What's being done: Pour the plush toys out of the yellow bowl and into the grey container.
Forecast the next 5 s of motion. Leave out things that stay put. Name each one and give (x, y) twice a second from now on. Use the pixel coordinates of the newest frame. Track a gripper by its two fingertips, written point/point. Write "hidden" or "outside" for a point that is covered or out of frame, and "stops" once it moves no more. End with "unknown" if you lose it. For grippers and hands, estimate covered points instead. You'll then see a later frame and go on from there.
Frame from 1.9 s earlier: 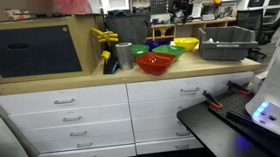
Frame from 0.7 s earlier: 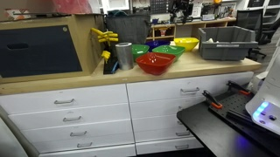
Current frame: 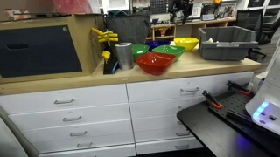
gripper: (183, 24)/(172, 22) (183, 24)/(172, 22) (181, 28)/(170, 26) (178, 30)/(167, 29) (179, 31)/(169, 31) (179, 32)/(170, 33) (181, 33)/(172, 35) (182, 36)/(175, 39) (182, 37)/(176, 41) (181, 39)/(176, 43) (180, 42)/(176, 46)

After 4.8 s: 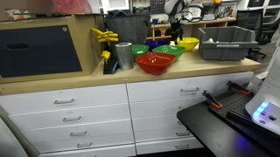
yellow bowl: (186, 44) (186, 44) (186, 44) (180, 43) (177, 39) (176, 33) (173, 26) (172, 21) (176, 18) (182, 17) (188, 17)
gripper: (181, 41)/(177, 45) (179, 42)/(175, 46) (177, 44)/(175, 46) (175, 43)/(175, 43) (174, 40)/(173, 41) (171, 33)/(170, 34) (165, 24)/(164, 25) (162, 19)/(162, 19) (166, 13)/(165, 13) (172, 12)/(172, 11) (177, 11)/(177, 11)

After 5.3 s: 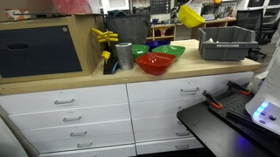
yellow bowl: (191, 17) (195, 14) (196, 13) (199, 12) (200, 9) (199, 9) (201, 9) (202, 7) (201, 4) (202, 1) (203, 1)
gripper: (180, 9)/(179, 9) (185, 6)/(184, 5) (187, 3)/(187, 3) (190, 1)/(189, 0) outside outside outside outside outside outside outside

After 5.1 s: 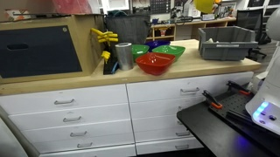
yellow bowl: (204, 1) (206, 1) (204, 1) (203, 0) (203, 0) hidden (201, 1) (190, 8) (178, 14) (172, 22) (175, 30)
brown plush toy: hidden hidden hidden hidden (216, 16) (228, 40) (228, 43) stops
multicoloured plush toy: hidden hidden hidden hidden (212, 22) (213, 41) stops
gripper: outside outside outside outside outside outside outside outside (167, 2)/(167, 2) (164, 15)/(163, 15) (168, 24)/(167, 24)

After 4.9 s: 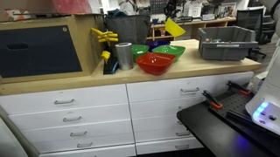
yellow bowl: (174, 28) (177, 34) (178, 39) (178, 42) stops
gripper: (167, 22)/(166, 21) (169, 29)/(169, 29) (170, 35)/(170, 35) (170, 37)/(166, 37) (170, 33)/(162, 33) (165, 22)/(155, 20) (163, 11)/(152, 9) outside outside outside outside

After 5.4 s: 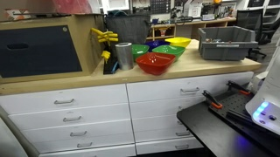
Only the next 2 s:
gripper: outside outside outside (190, 2)/outside (191, 12)/(178, 9)

